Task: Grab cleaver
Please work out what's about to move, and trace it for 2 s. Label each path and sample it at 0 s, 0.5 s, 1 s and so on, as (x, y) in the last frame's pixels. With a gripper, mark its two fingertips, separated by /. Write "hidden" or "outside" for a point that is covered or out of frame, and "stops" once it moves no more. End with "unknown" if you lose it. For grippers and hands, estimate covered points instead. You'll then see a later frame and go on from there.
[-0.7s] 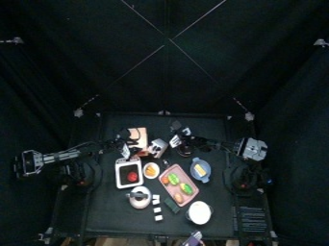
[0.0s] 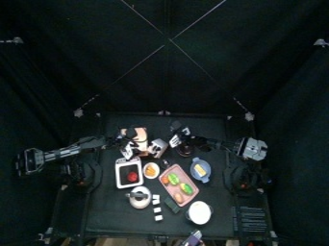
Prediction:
robot's left gripper: (139, 146)/(143, 155) (141, 145)/(146, 153) (144, 143)/(150, 151) (147, 141)/(153, 149) (148, 142)/(153, 148)

